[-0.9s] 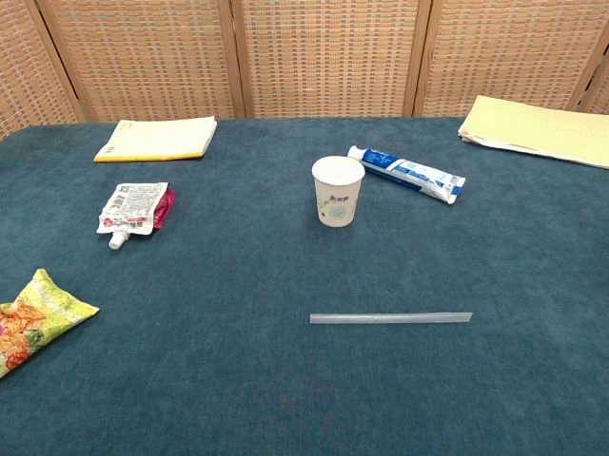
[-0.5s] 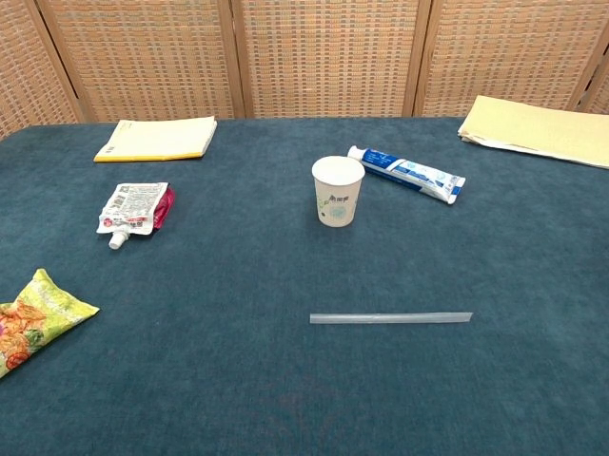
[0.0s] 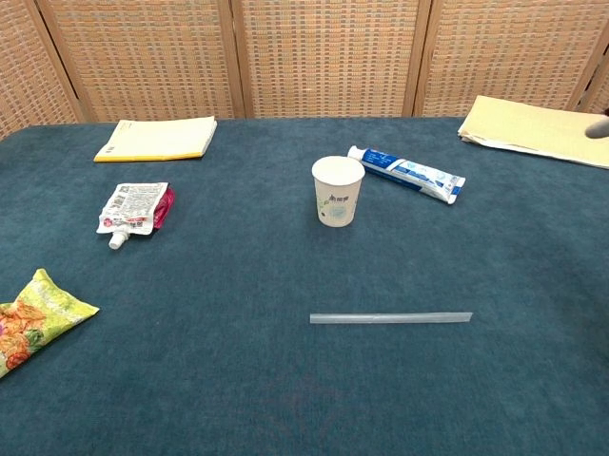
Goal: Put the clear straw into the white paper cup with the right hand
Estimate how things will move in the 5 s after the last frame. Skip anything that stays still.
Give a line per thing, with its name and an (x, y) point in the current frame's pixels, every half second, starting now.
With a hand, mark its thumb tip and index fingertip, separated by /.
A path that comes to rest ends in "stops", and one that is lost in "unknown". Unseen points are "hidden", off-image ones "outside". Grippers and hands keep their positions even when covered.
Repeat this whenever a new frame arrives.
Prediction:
clear plastic straw: (391, 318) (391, 318) (391, 318) (391, 318) (391, 318) (391, 318) (391, 318) (391, 318) (391, 318) (391, 311) (400, 213)
right robot hand: (586, 133)/(607, 84) (479, 204)/(485, 153) (405, 261)/(402, 213) (388, 286)/(388, 247) (379, 305)/(382, 272) (371, 311)/(376, 290) (373, 318)/(379, 299) (377, 321)/(382, 307) (380, 322)/(384, 312) (382, 313)/(384, 305) (391, 214)/(395, 208)

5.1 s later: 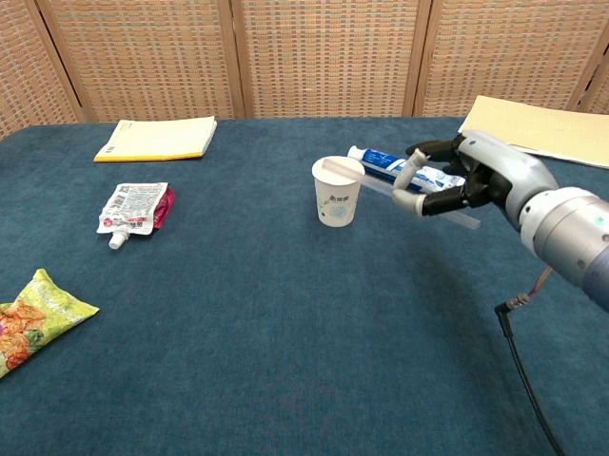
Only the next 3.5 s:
clear plastic straw: (402, 194) (398, 104) (377, 61) (352, 69) (329, 89) (318, 104) (313, 165) (313, 168)
right robot hand: (393, 194)/(397, 188) (393, 99)/(396, 95) (371, 46)/(375, 46) (347, 56)/(352, 56) (324, 77)/(329, 77) (312, 93)/(317, 92) (314, 96)/(317, 88) (373, 116)/(378, 89)

